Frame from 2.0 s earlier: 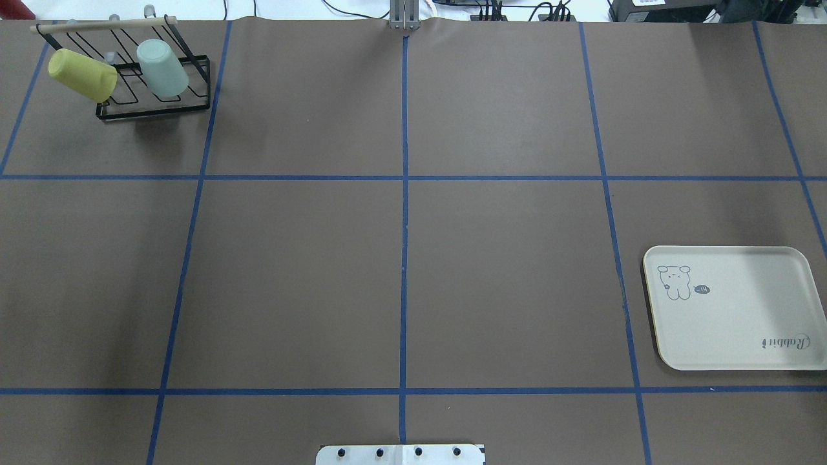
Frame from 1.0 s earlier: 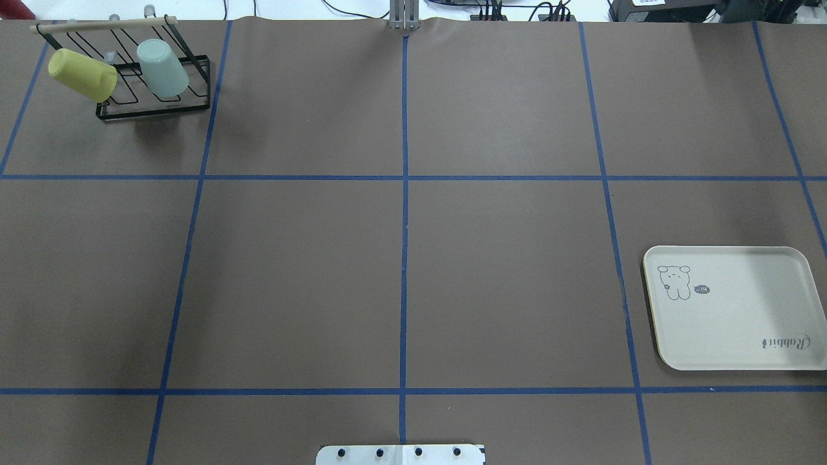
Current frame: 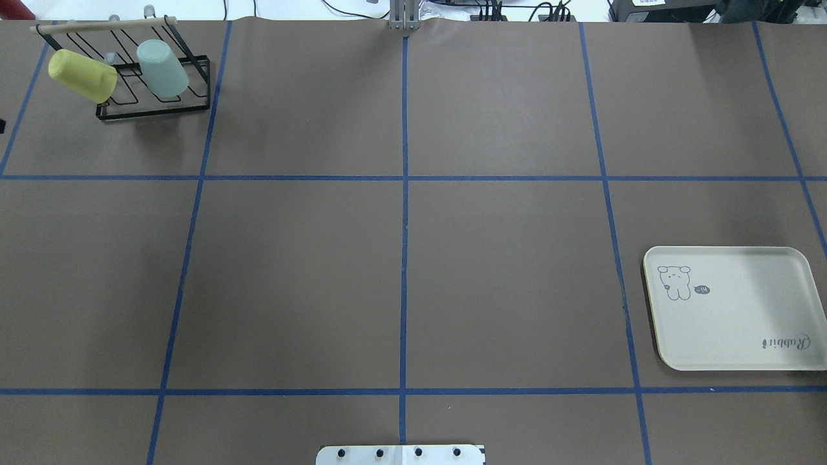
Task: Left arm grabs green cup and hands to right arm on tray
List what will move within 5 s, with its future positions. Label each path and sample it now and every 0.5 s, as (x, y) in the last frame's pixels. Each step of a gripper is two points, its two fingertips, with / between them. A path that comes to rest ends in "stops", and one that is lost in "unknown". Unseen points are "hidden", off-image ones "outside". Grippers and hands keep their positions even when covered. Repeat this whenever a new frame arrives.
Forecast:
pale green cup: (162, 68) (162, 68) (162, 68) (162, 68) (162, 68) (162, 68) (162, 68) (162, 68) (163, 60) (158, 33) (202, 40)
robot's left gripper: outside/(0, 131) (62, 87)/(118, 91) (116, 67)/(169, 72) (121, 55)/(173, 62) (128, 53)/(178, 61) (132, 60)/(181, 67) (134, 63)/(180, 70) (136, 64)/(179, 71) (143, 57)/(179, 62) (129, 15)/(169, 21) (166, 23)/(211, 24)
robot's right gripper: outside outside outside outside outside outside outside outside outside outside (808, 198)/outside

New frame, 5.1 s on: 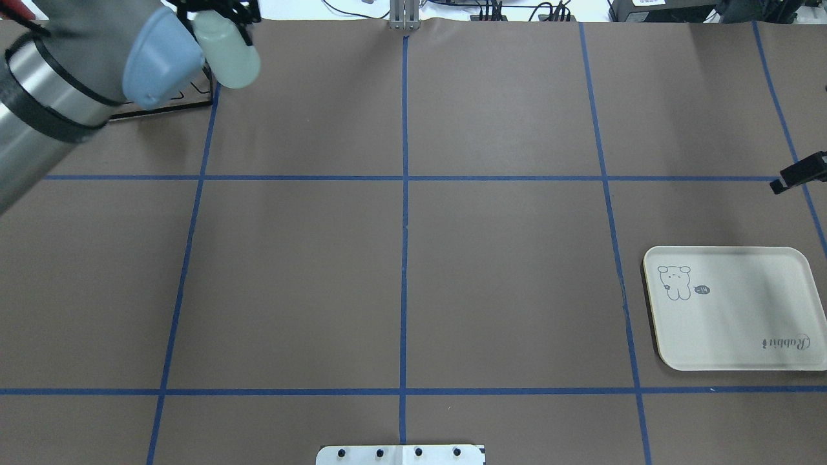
pale green cup: (226, 50) (350, 102) (432, 134) (410, 146) (388, 152) (382, 157) (393, 171) (412, 181) (438, 192) (451, 203) (454, 205)
robot's left gripper: (202, 46)/(246, 42) (334, 101)/(374, 81) (412, 145)/(443, 112) (418, 155)/(439, 114) (379, 174)/(387, 128) (376, 178)/(377, 125) (392, 199)/(393, 146) (412, 208)/(410, 155) (439, 219)/(437, 165) (453, 231)/(450, 177) (452, 235)/(450, 180)
robot's right gripper: (777, 189)/(820, 177) (674, 169)/(715, 167) (578, 170)/(614, 182) (538, 174)/(566, 192) (496, 176)/(519, 205) (466, 193)/(479, 224) (457, 185)/(465, 221) (454, 190)/(459, 223) (456, 201)/(458, 230) (458, 206)/(458, 231) (458, 217)/(458, 222)

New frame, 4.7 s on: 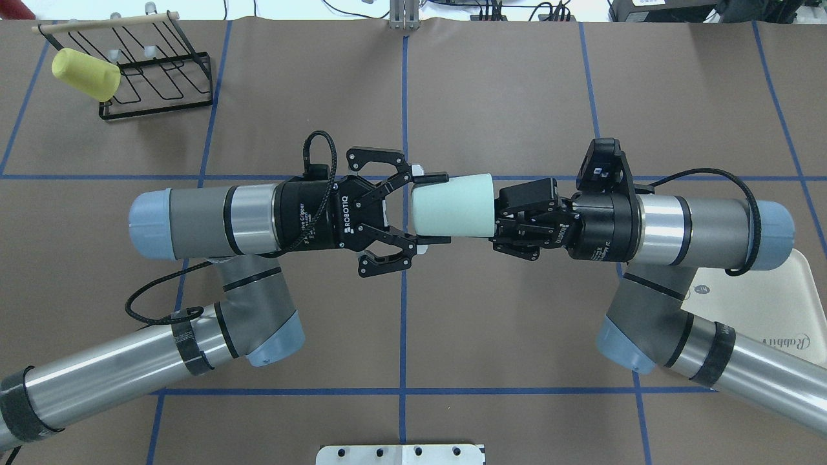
pale green cup: (454, 207) (454, 204) (473, 199) (526, 185) (589, 153) (657, 147) (718, 174) (740, 194) (751, 230) (760, 264) (755, 284)
robot's left gripper: (453, 233)/(451, 179) (445, 244)/(441, 171) (375, 224)/(374, 149) (278, 170)/(289, 106) (166, 132)/(180, 85) (88, 102)/(111, 63) (51, 81)/(81, 49) outside/(38, 37) outside outside outside
robot's right gripper: (458, 211)/(458, 227) (459, 218)/(459, 220) (475, 217)/(474, 219) (526, 202)/(526, 204) (587, 164)/(588, 166) (677, 149)/(678, 150) (735, 180)/(736, 180) (754, 194)/(756, 194) (775, 237)/(777, 237) (774, 263)/(776, 263) (766, 285)/(768, 284)

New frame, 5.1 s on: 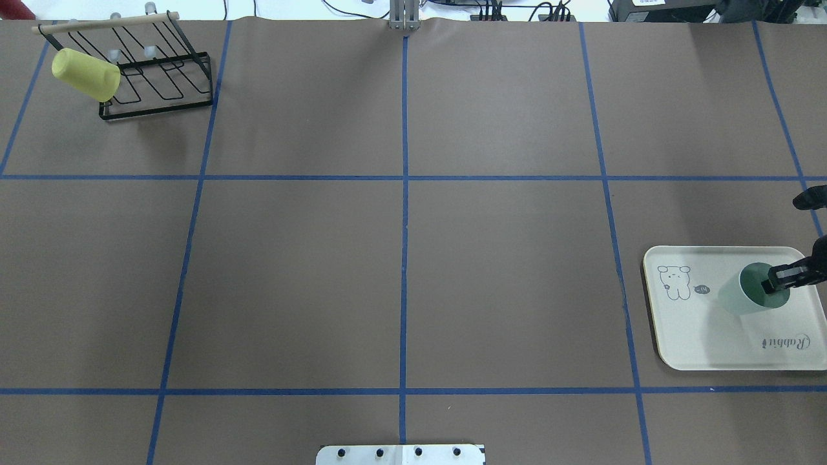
robot's right gripper: (766, 287)/(768, 287) (767, 292)/(769, 292) (764, 295)/(775, 293) (766, 269)/(809, 264) (797, 220)/outside (826, 175)/outside stops

